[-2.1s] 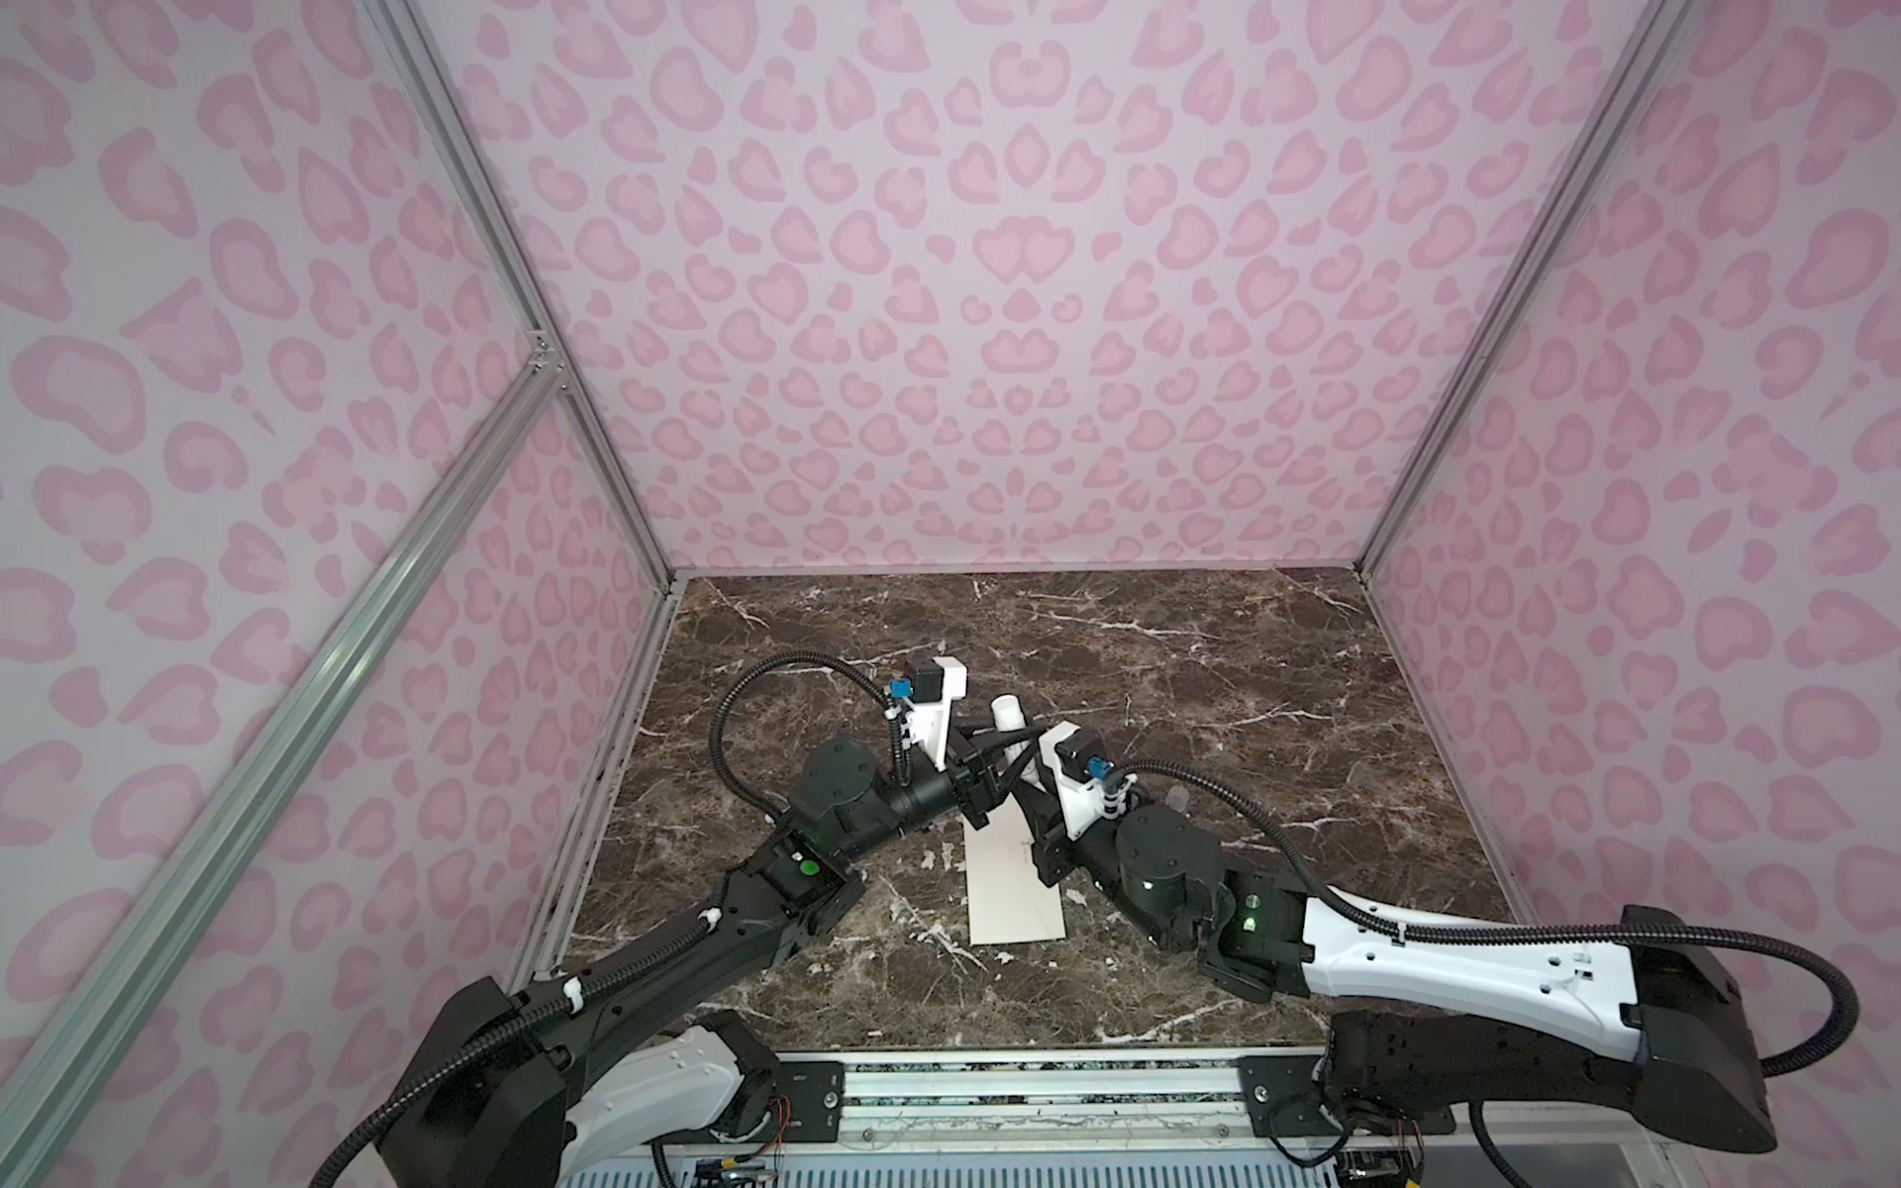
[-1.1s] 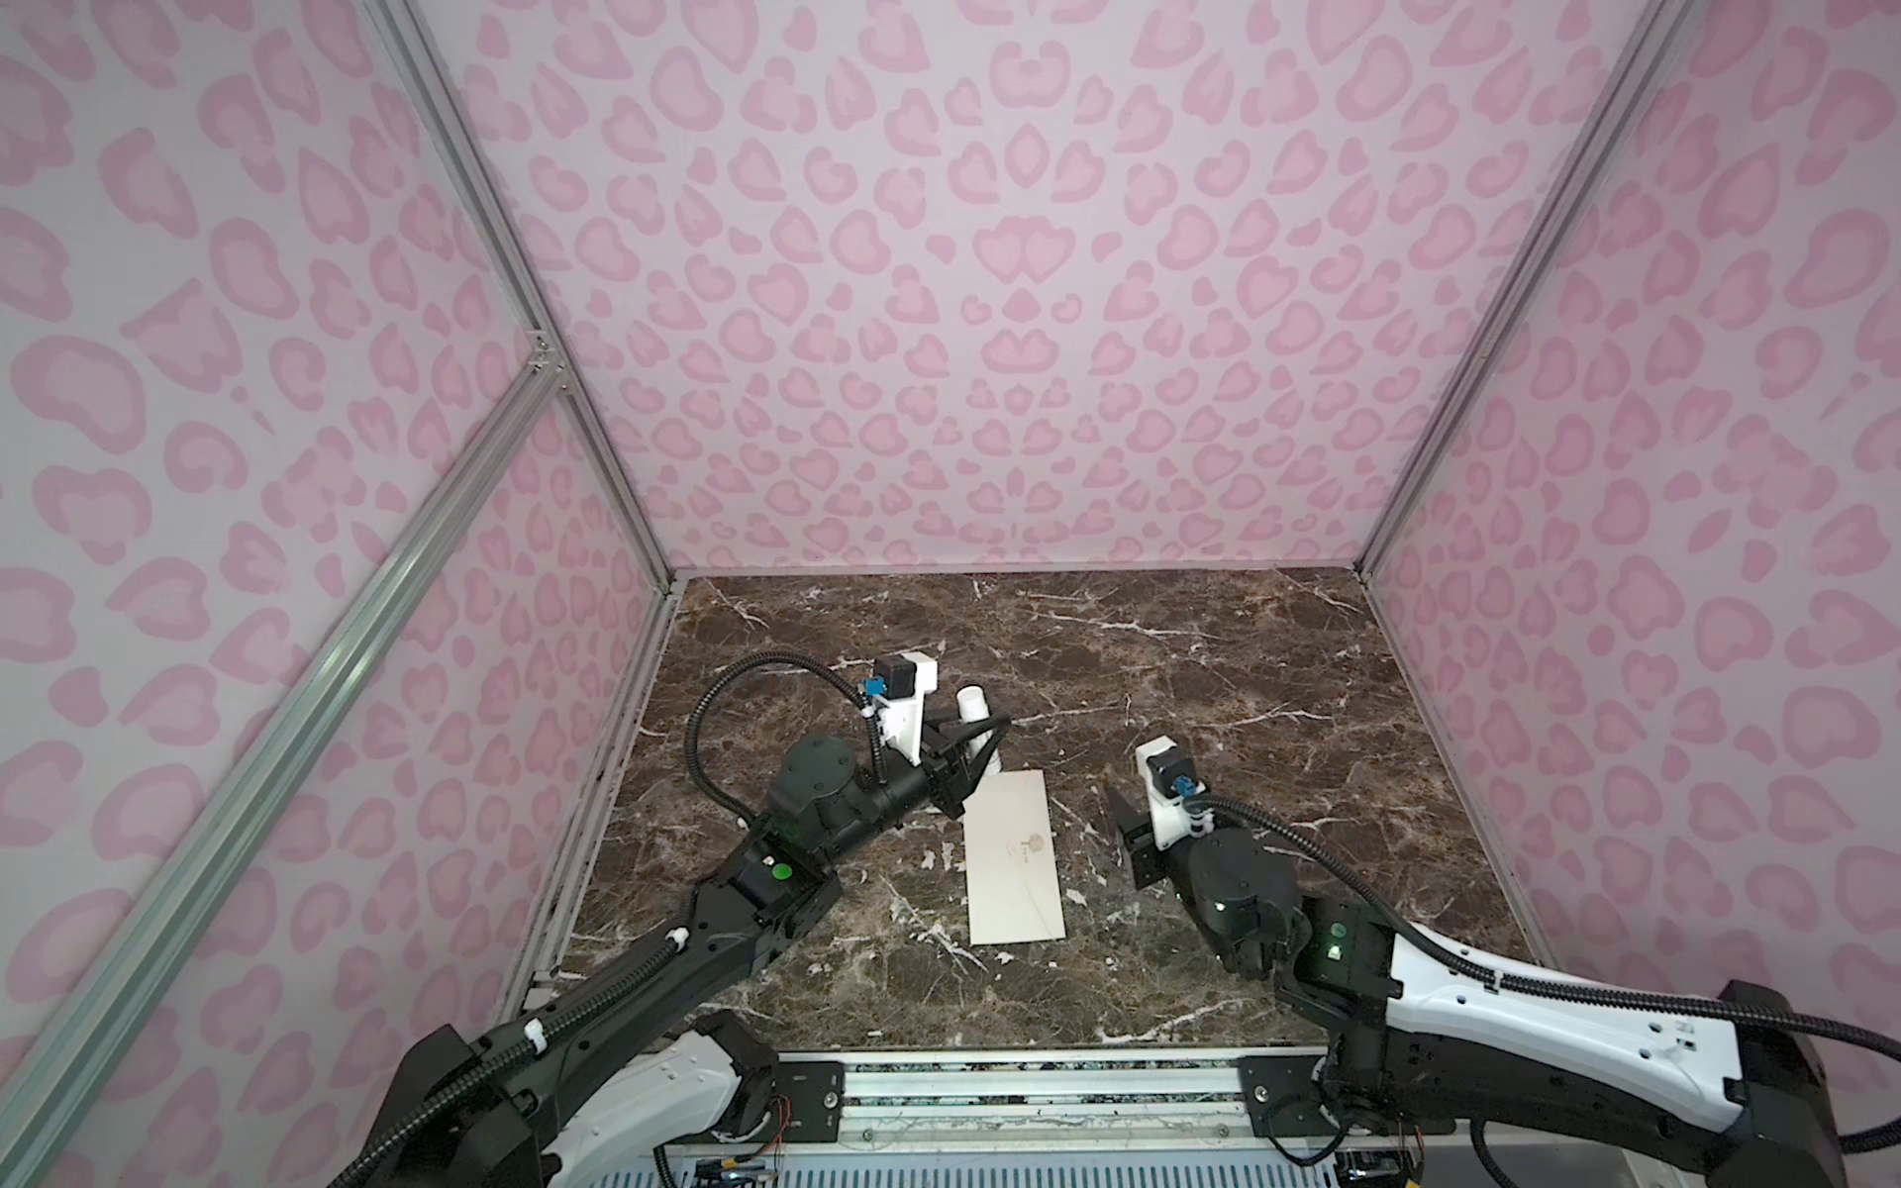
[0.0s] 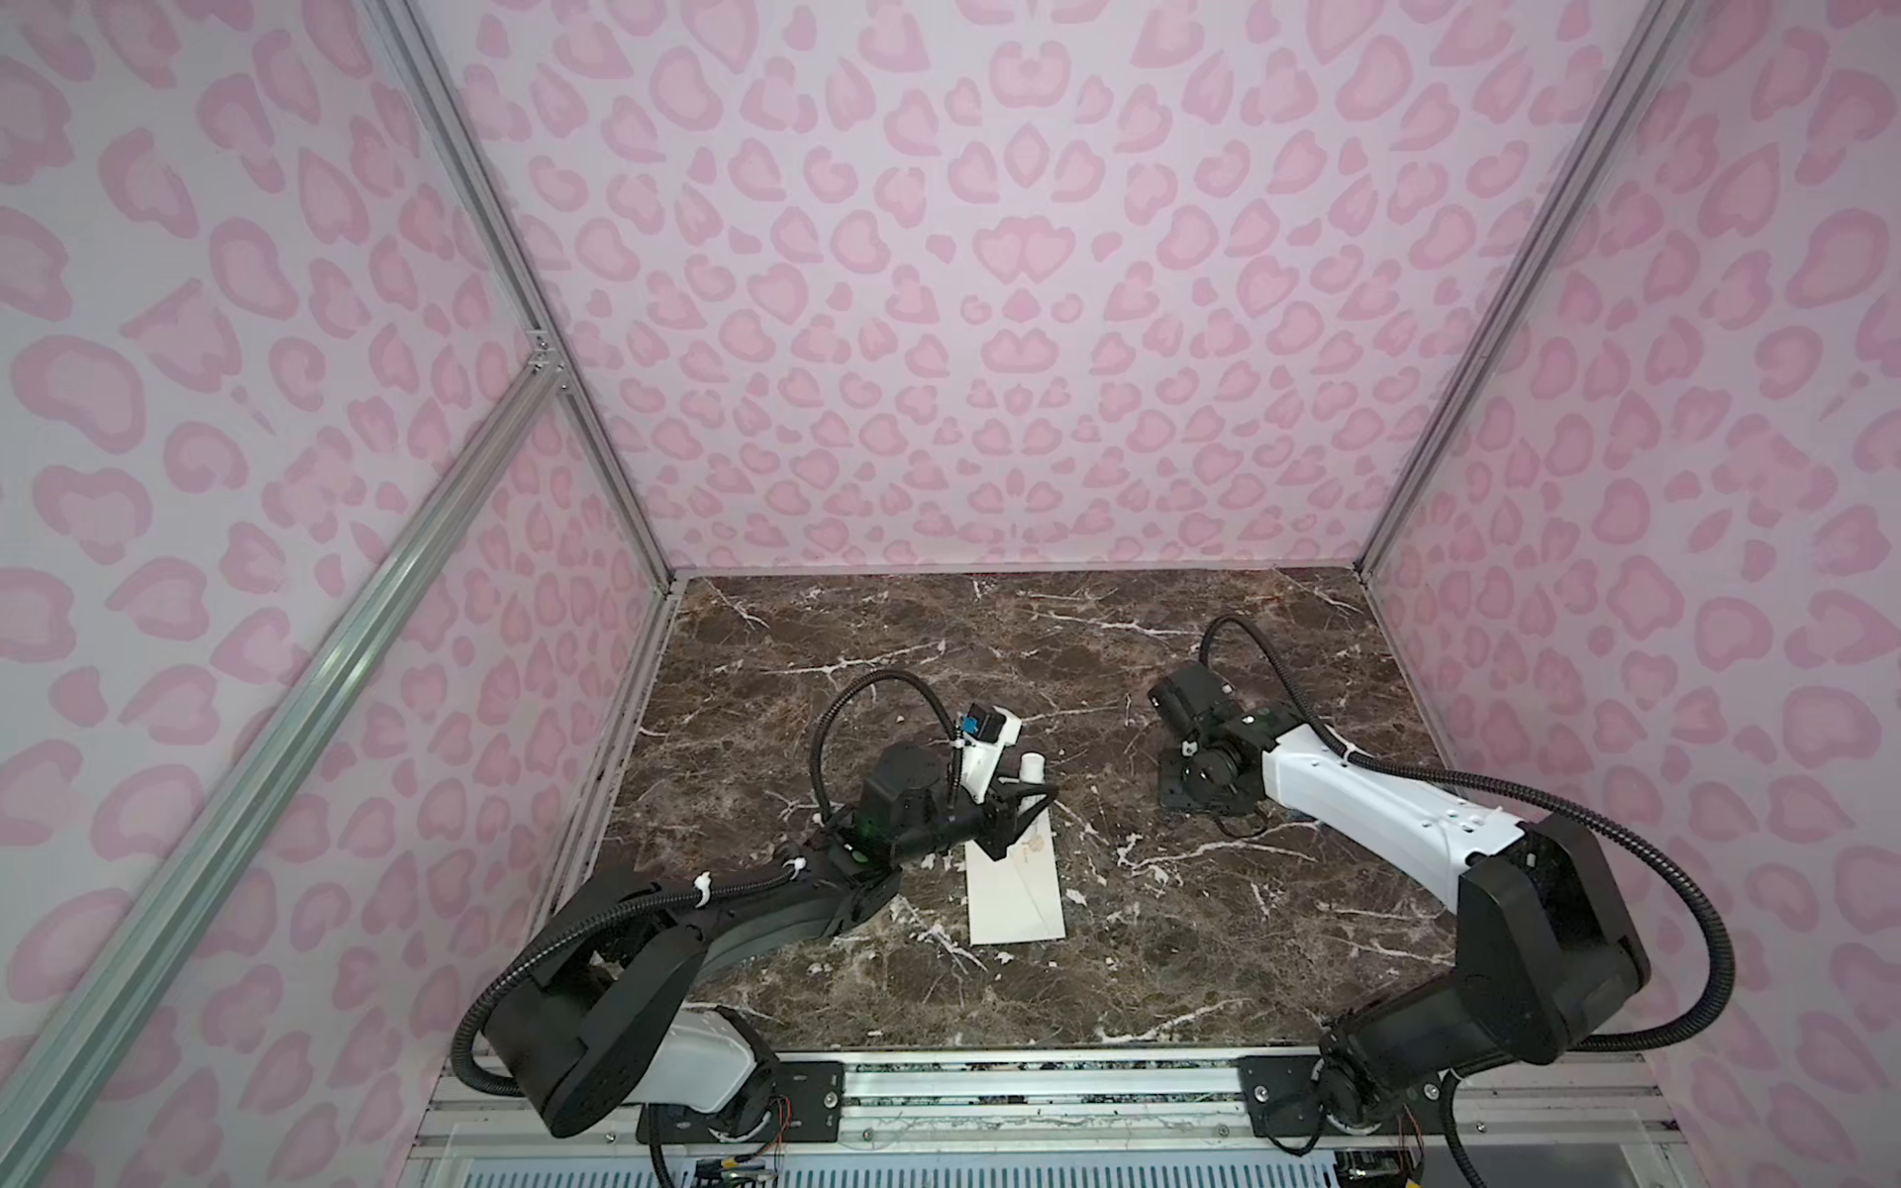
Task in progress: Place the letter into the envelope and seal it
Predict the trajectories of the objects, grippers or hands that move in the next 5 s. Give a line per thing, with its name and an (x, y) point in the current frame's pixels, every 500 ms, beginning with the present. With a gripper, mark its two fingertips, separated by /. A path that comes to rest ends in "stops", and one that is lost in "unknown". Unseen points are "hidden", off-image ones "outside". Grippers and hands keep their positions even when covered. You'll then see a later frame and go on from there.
small translucent cap: (1176, 799) (1176, 799) hidden hidden hidden hidden hidden (1161, 769) (1128, 775) (1081, 784) (1072, 778)
robot's right gripper: (1172, 792)/(1210, 795) (1168, 791)/(1202, 794) (1169, 797)/(1200, 800) (1165, 795)/(1193, 798) (1167, 795)/(1193, 798) (1169, 794)/(1190, 797) (1173, 783)/(1189, 785) (1163, 756)/(1182, 757) (1124, 778)/(1138, 778) (1076, 786)/(1089, 784) (1067, 781)/(1080, 780)

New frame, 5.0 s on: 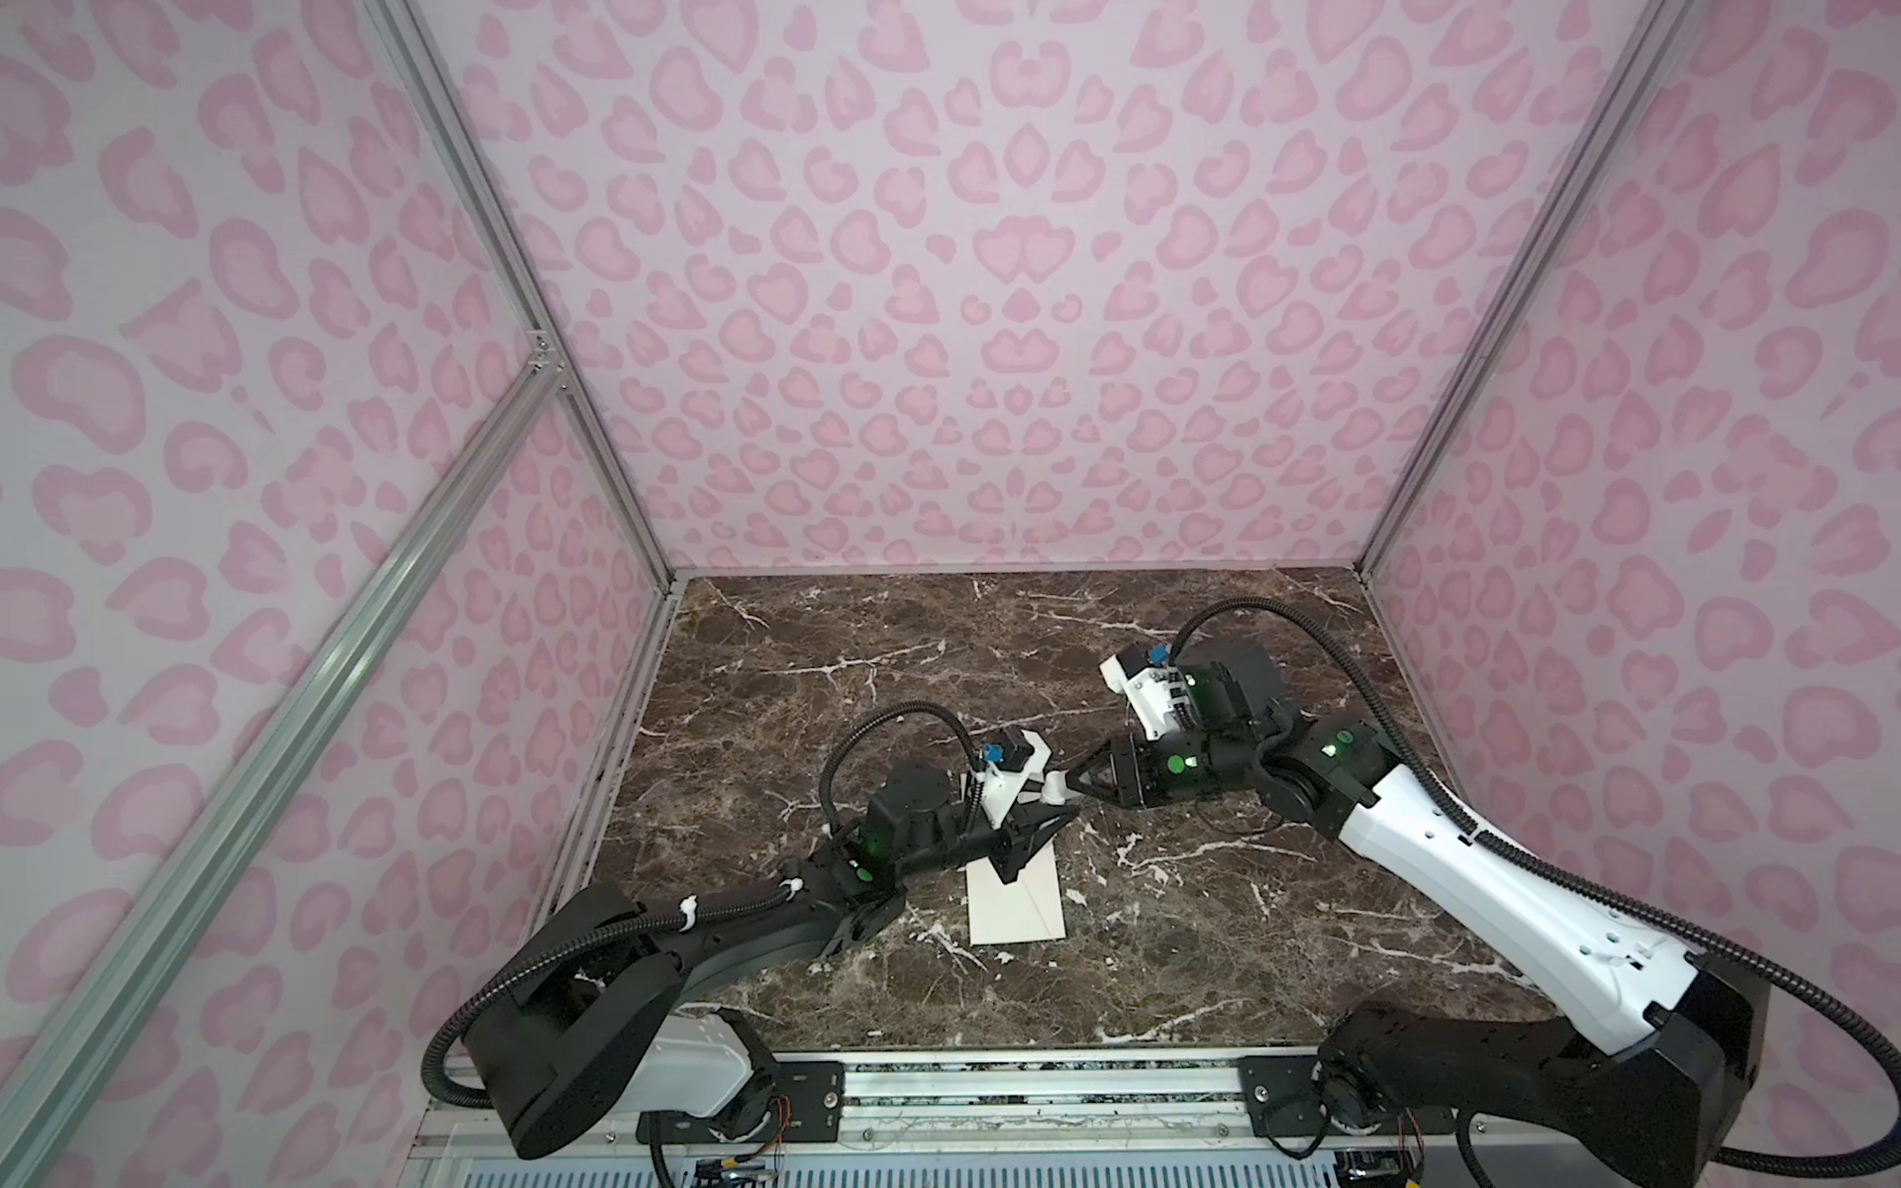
small translucent cap: (1072, 778) (1070, 778) (1068, 777) (1066, 775) (1063, 775) (1062, 774) (1059, 772) (1054, 774) (1048, 777) (1038, 781) (1028, 784)
robot's right gripper: (1068, 781)/(1081, 780) (1068, 777)/(1080, 776) (1065, 776)/(1077, 775) (1056, 773)/(1068, 773) (1045, 769)/(1057, 768) (1051, 766)/(1062, 764) (1051, 769)/(1063, 767) (1051, 771)/(1063, 768) (1046, 776)/(1058, 772) (1029, 789)/(1041, 785) (1014, 793)/(1027, 788)

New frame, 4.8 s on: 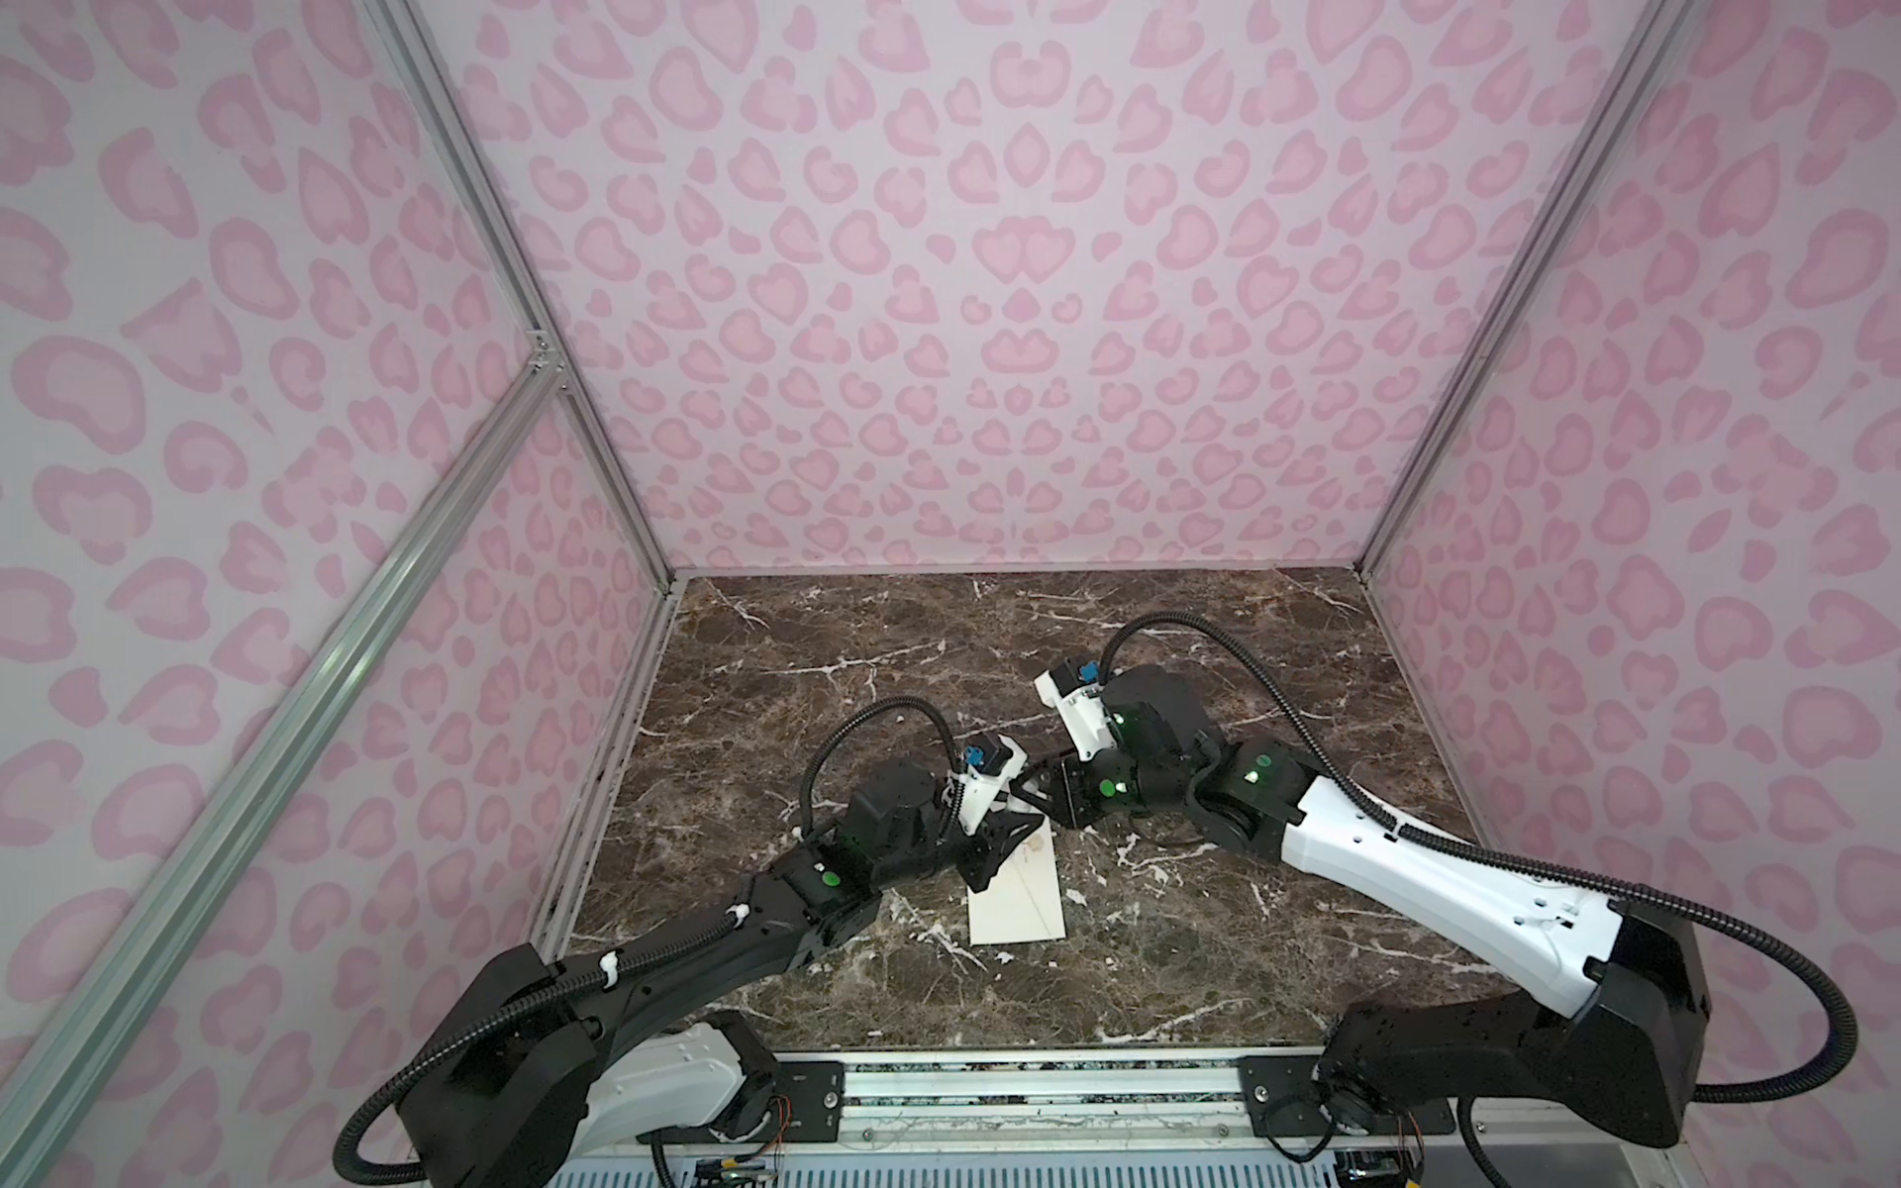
white glue stick: (1013, 817) (1012, 814) (1017, 807) (1020, 806) (1019, 810) (1010, 813) (958, 803) (903, 815) stops
small translucent cap: (1028, 784) (1032, 782) (1042, 777) (1040, 770) (1034, 770) (1024, 778) (970, 770) (903, 778) hidden hidden hidden
robot's left gripper: (1029, 799)/(1041, 813) (1039, 786)/(1050, 801) (1042, 778)/(1053, 793) (1050, 782)/(1061, 798) (1050, 789)/(1061, 805) (1036, 786)/(1048, 801) (973, 780)/(988, 790) (901, 802)/(917, 805) (894, 829)/(911, 829) stops
robot's right gripper: (1013, 794)/(1025, 789) (1024, 797)/(1043, 789) (1049, 777)/(1075, 769) (1036, 768)/(1057, 762) (1034, 767)/(1047, 763) (1071, 746)/(1095, 741) (1081, 771)/(1107, 767) (1071, 778)/(1096, 775) stops

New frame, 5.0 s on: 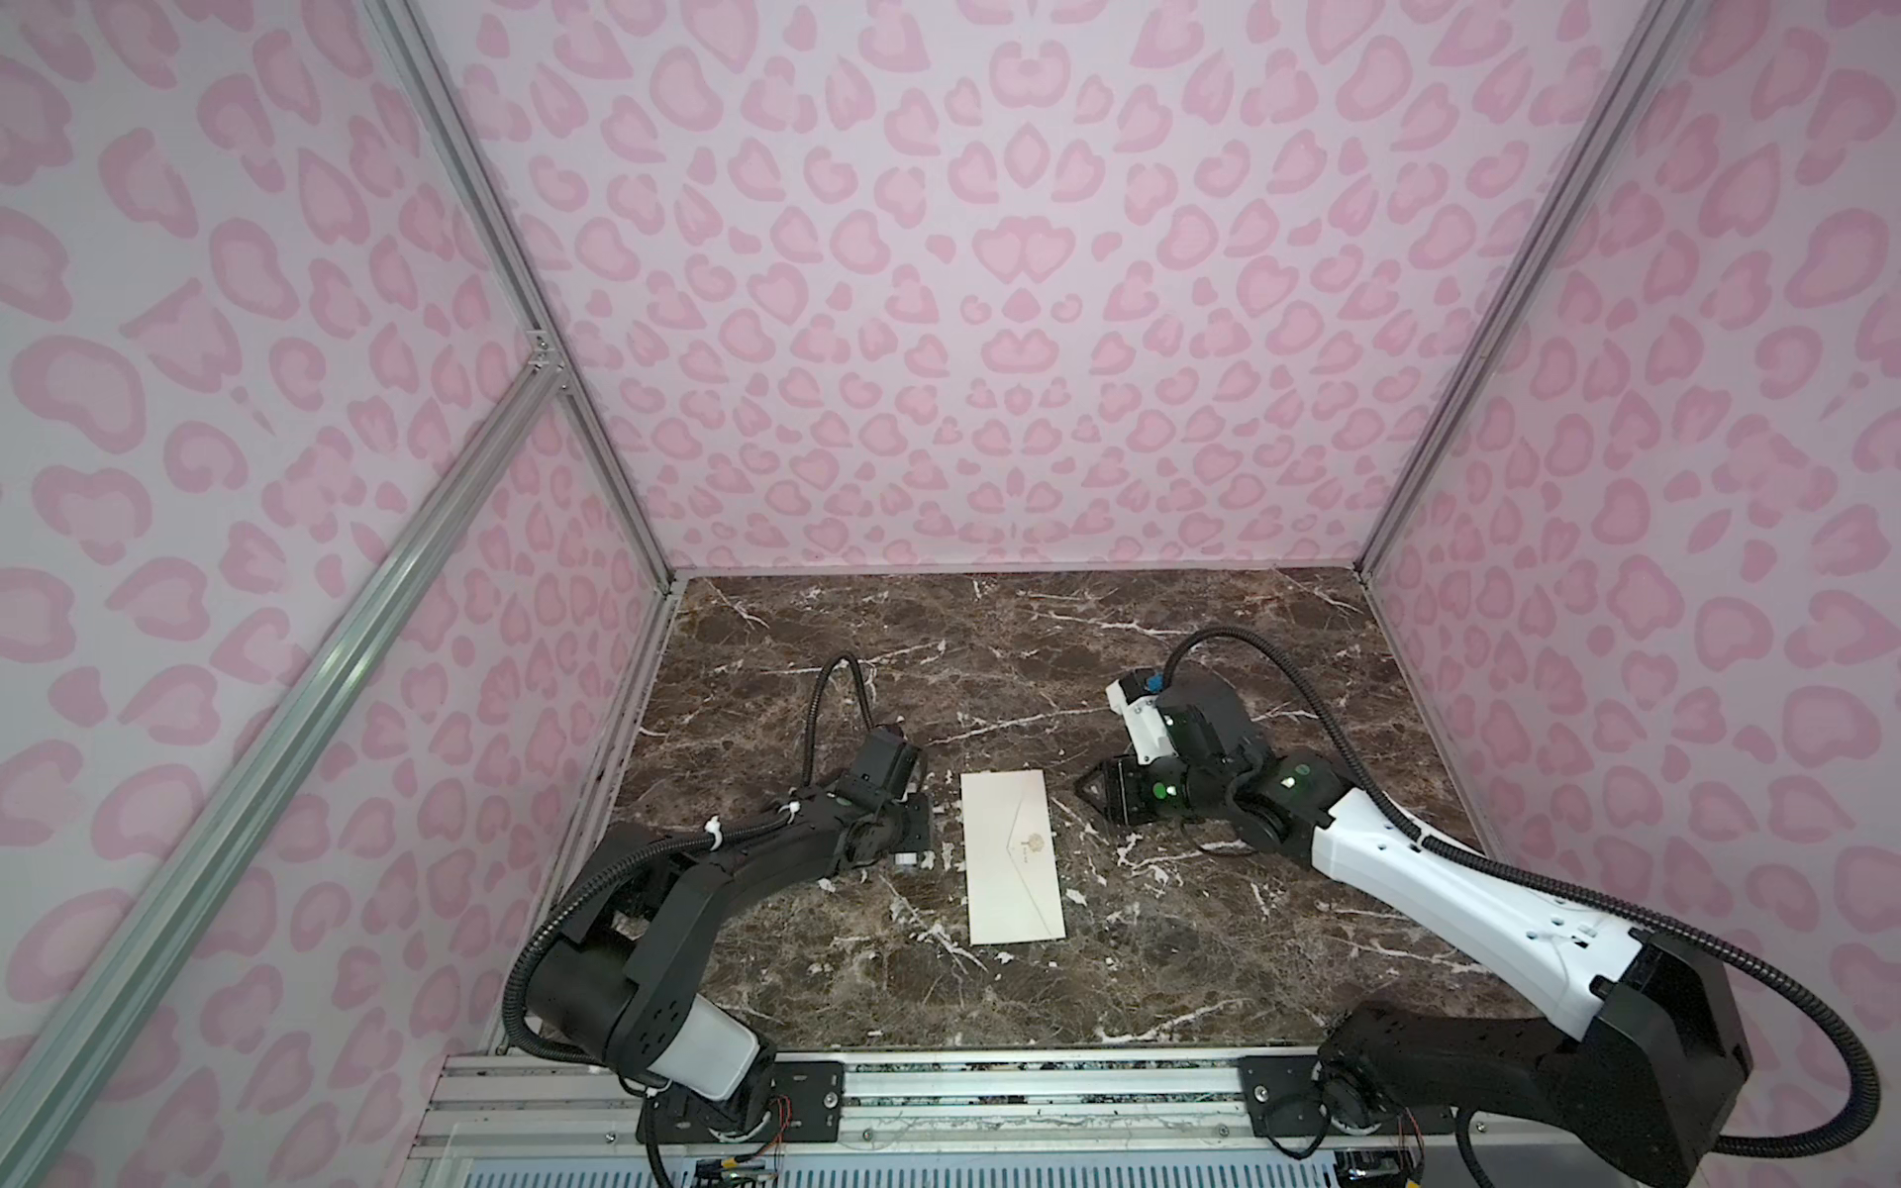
robot's left gripper: (904, 825)/(920, 824) (906, 821)/(922, 820) (903, 819)/(923, 819) (900, 816)/(929, 815) (885, 825)/(929, 824) (847, 741)/(907, 740) (761, 741)/(824, 724) (701, 758)/(764, 730) (686, 765)/(751, 739) (705, 741)/(777, 721) (706, 740)/(778, 721)
robot's right gripper: (1076, 788)/(1101, 784) (1076, 788)/(1102, 784) (1077, 788)/(1103, 784) (1078, 788)/(1104, 784) (1078, 782)/(1103, 778) (1113, 753)/(1139, 753) (1211, 747)/(1248, 749) (1300, 747)/(1346, 758) (1285, 732)/(1334, 742) (1269, 719)/(1347, 734) (1270, 720)/(1347, 735)

